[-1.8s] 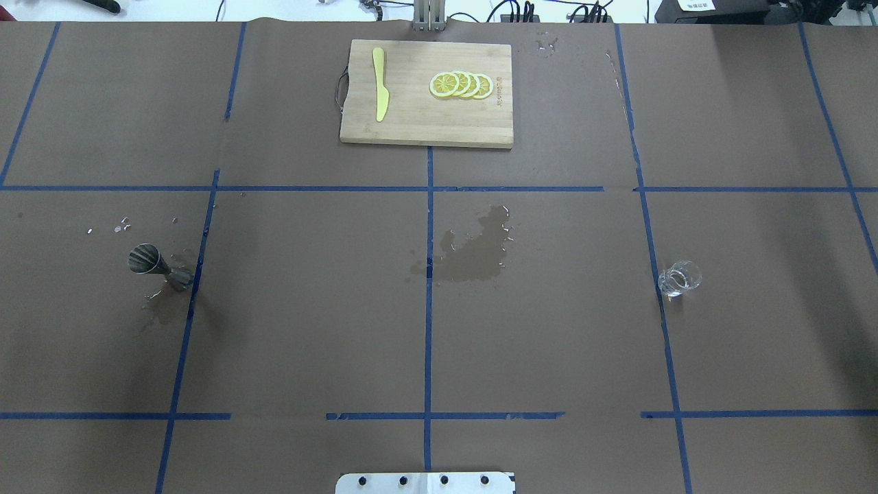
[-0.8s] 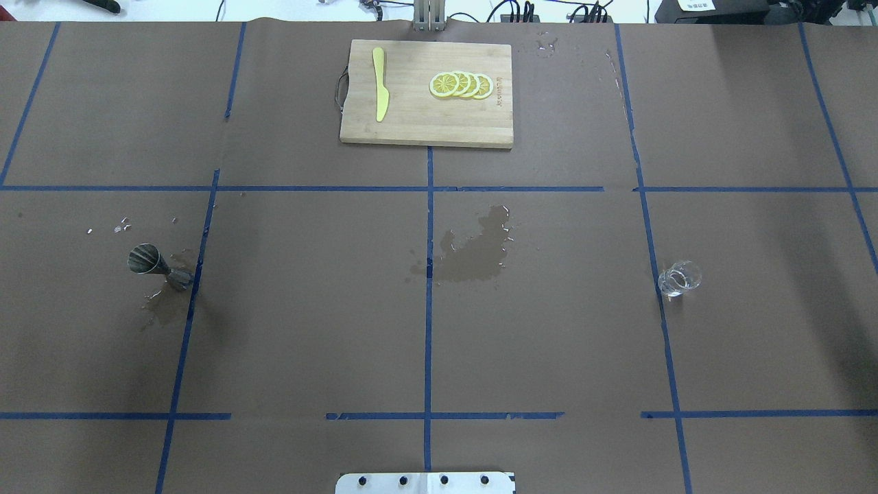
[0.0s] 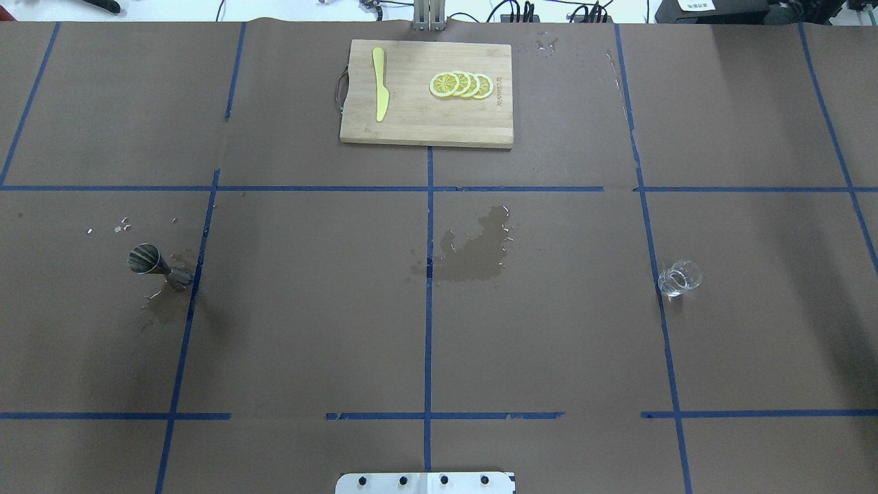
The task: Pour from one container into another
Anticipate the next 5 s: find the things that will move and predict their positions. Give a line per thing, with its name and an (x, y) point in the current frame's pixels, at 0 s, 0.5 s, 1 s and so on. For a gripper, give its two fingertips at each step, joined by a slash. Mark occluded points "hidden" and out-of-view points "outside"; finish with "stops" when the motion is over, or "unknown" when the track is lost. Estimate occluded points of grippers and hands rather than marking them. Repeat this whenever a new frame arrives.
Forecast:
robot's left gripper: outside outside outside outside/(41, 185) (79, 181)/(130, 184) (89, 198)/(145, 196) (75, 226)/(131, 224) (74, 247)/(135, 249) (91, 266)/(151, 270) (119, 279)/(175, 281) (128, 283)/(182, 284)

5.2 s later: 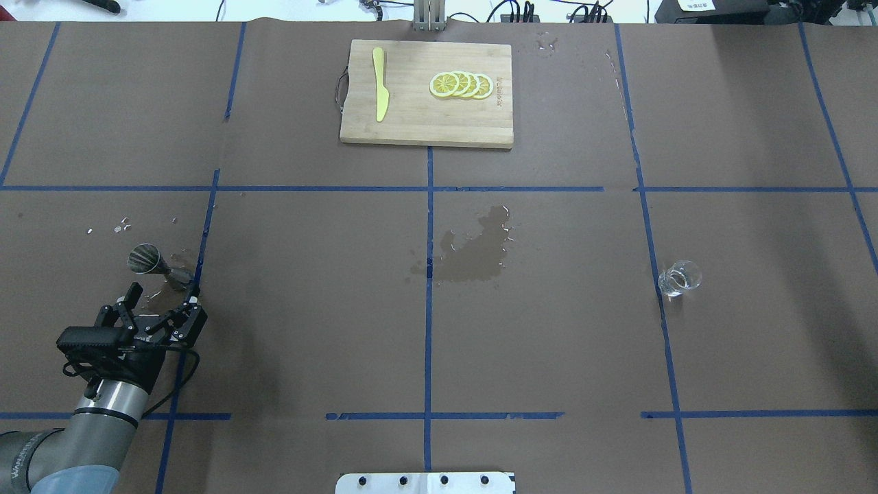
steel double-cone jigger: (160, 268) (160, 268) (160, 268) (160, 267) (160, 266) (160, 265) (160, 263) (172, 259) (184, 255) (195, 252) (205, 249)
robot's left gripper: (142, 285)/(195, 285) (139, 280)/(193, 280) (136, 273)/(190, 273) (145, 269)/(196, 268) (142, 264)/(189, 262) (152, 259)/(182, 259) (163, 254)/(175, 254) (171, 248)/(183, 248) (196, 245)/(208, 246) (204, 244)/(216, 245) (217, 240)/(229, 241)
robot's right gripper: outside outside outside outside outside outside outside outside (808, 171)/(855, 163) (717, 205)/(765, 202) (673, 257)/(726, 253)

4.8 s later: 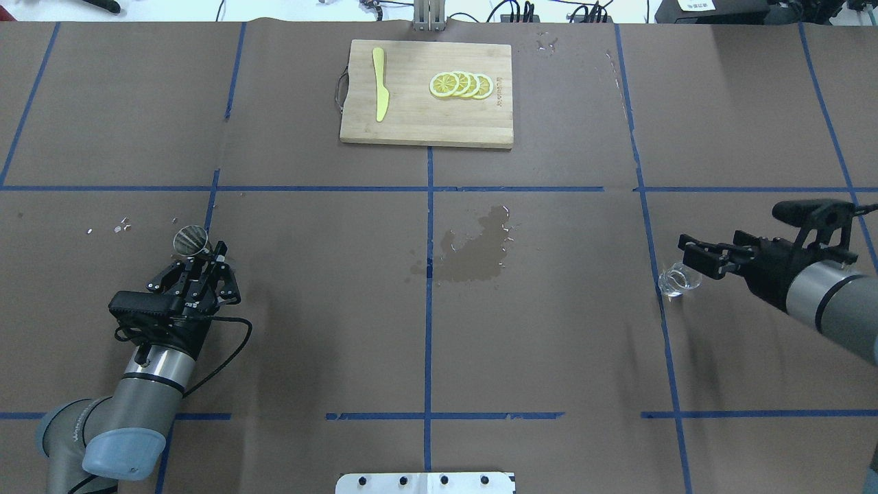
robot's right gripper: (682, 238)/(733, 234) (681, 277)/(736, 273) (679, 294)/(733, 289) (657, 302)/(709, 296) (649, 302)/(701, 297) (655, 290)/(707, 286) (650, 284)/(701, 281) (653, 279)/(702, 277) (651, 275)/(700, 272) (649, 270)/(698, 268) (651, 267)/(691, 266)

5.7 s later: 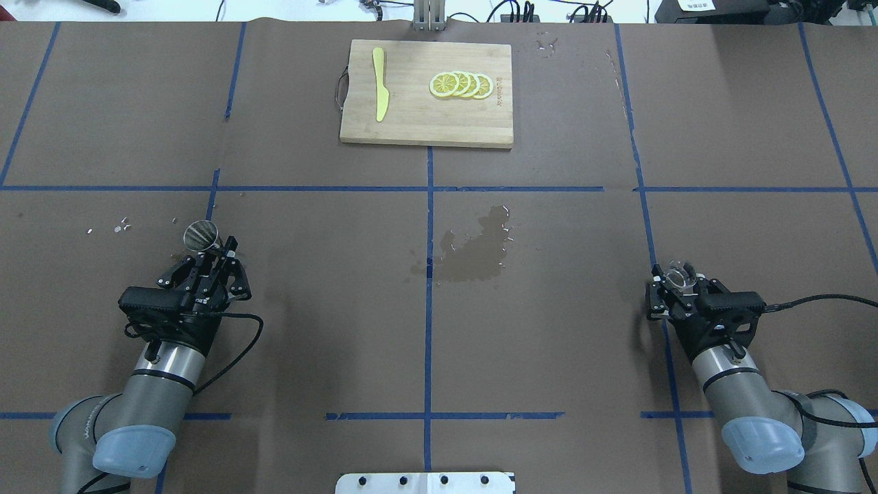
steel double-cone jigger: (211, 247) (217, 240) (248, 235) (292, 237) (343, 244) (387, 246) (401, 246) (401, 243) hidden hidden hidden
small clear glass cup: (676, 279) (664, 257) (625, 241) (583, 226) (548, 211) (522, 201) (507, 191) (504, 185) hidden hidden hidden
robot's left gripper: (221, 238)/(234, 239) (227, 230)/(240, 232) (249, 226)/(262, 228) (305, 228)/(317, 231) (355, 238)/(367, 242) (403, 243)/(414, 248) (405, 243)/(416, 248) (401, 237)/(412, 242) (416, 234)/(427, 240) (432, 242)/(442, 249) (441, 244)/(451, 250)
robot's right gripper: (654, 264)/(681, 263) (641, 241)/(668, 238) (605, 226)/(632, 222) (560, 210)/(590, 204) (516, 199)/(548, 192) (495, 192)/(528, 183) (484, 185)/(517, 176) (485, 178)/(519, 168) (481, 177)/(515, 165) (477, 181)/(510, 167) (464, 191)/(496, 175)

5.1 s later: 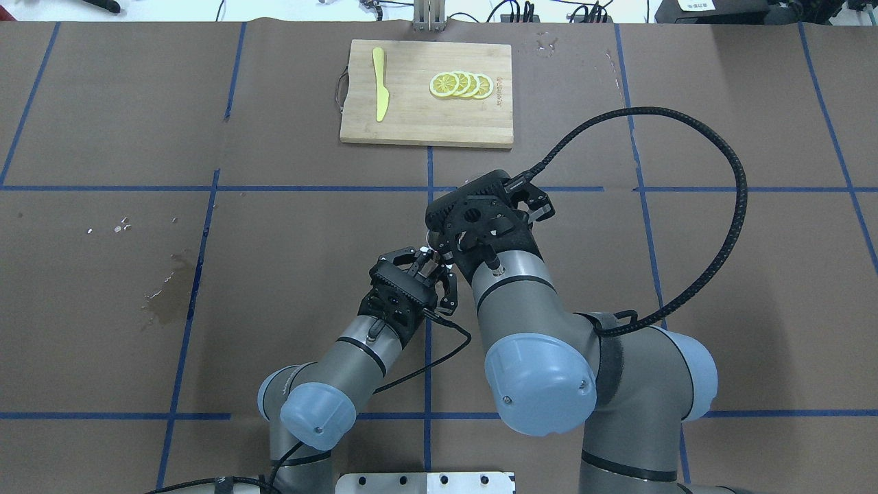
robot's right gripper: (462, 193)/(494, 177) (459, 203)/(489, 184) (459, 206)/(487, 186) (463, 203)/(489, 181) (468, 202)/(491, 178) (470, 203)/(490, 178) (471, 202)/(488, 176) (473, 198)/(487, 172) (475, 196)/(487, 168) (475, 193)/(486, 165) (468, 189)/(479, 161)

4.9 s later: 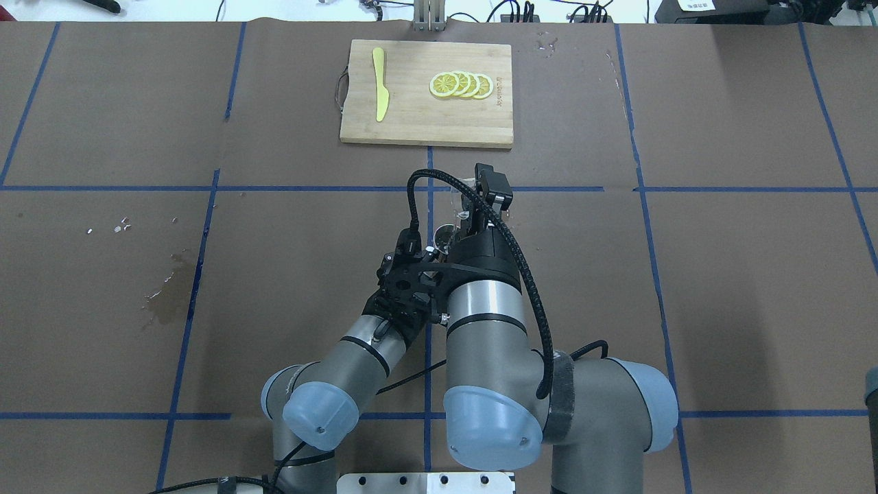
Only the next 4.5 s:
steel double-cone jigger: (446, 248) (446, 248) hidden hidden (375, 237) (299, 232) (217, 237) (164, 251) (140, 265) (140, 272)
small clear glass cup: (472, 203) (471, 201) (466, 195) (478, 194) (514, 195) (543, 186) (551, 181) stops
robot's left gripper: (447, 244)/(457, 251) (447, 244)/(457, 251) (447, 243)/(458, 250) (432, 239)/(443, 246) (380, 225)/(391, 232) (295, 221)/(307, 227) (209, 222)/(221, 227) (160, 243)/(171, 246) (154, 258)/(165, 260) (147, 263)/(159, 265)
robot's right gripper: (469, 190)/(479, 162) (467, 188)/(477, 160) (457, 187)/(476, 160) (460, 182)/(489, 163) (501, 188)/(535, 175) (528, 176)/(562, 164) stops

